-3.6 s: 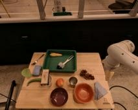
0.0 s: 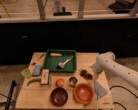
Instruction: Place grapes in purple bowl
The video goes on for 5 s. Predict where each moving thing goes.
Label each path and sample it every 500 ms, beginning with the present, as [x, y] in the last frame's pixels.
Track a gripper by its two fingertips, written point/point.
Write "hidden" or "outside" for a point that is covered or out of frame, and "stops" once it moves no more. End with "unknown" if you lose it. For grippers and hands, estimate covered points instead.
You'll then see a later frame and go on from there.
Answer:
bunch of dark grapes: [87, 75] [87, 75] [87, 75] [87, 75] [87, 75] [87, 74] [85, 74] [84, 75] [83, 75] [82, 75] [80, 75]
robot's right gripper: [93, 82]/[91, 69] [93, 83]/[91, 70] [92, 83]/[91, 70] [91, 83]/[90, 70] [89, 80]/[87, 72] [88, 76]/[87, 74] [89, 71]/[89, 70] [92, 65]/[92, 64] [90, 66]/[90, 65] [89, 67]/[88, 66] [87, 68]/[87, 68]

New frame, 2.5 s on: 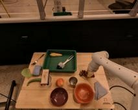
bunch of dark grapes: [87, 74] [85, 74] [84, 75] [83, 75] [82, 75] [80, 75] [79, 75] [78, 75] [77, 76] [75, 77] [74, 79]
robot's right gripper: [88, 76]/[87, 74] [89, 71]/[89, 70] [92, 65]/[92, 64] [90, 66]/[90, 65] [89, 67]/[88, 66] [87, 68]/[87, 68] [84, 71]/[84, 70] [82, 73]/[81, 72] [79, 76]/[78, 75] [76, 78]/[75, 77] [73, 81]/[72, 81]

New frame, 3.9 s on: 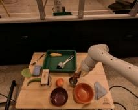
bunch of dark grapes: [77, 76] [75, 77] [74, 79] [72, 80] [71, 82] [69, 83] [68, 85] [66, 86] [65, 88] [63, 89] [62, 91]
robot's right gripper: [80, 75]/[79, 75] [76, 78]/[76, 77] [74, 81]/[73, 80] [70, 84]/[69, 83] [66, 87]/[66, 86] [64, 88]/[63, 87] [65, 91]/[61, 87] [65, 91]/[61, 87] stops

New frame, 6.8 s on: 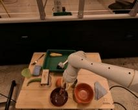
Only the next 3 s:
bunch of dark grapes: [63, 90] [61, 95] [61, 96] stops
robot's right gripper: [67, 92]/[61, 87] [70, 96]/[57, 84] [69, 97]/[55, 85] [69, 97]/[55, 86] stops

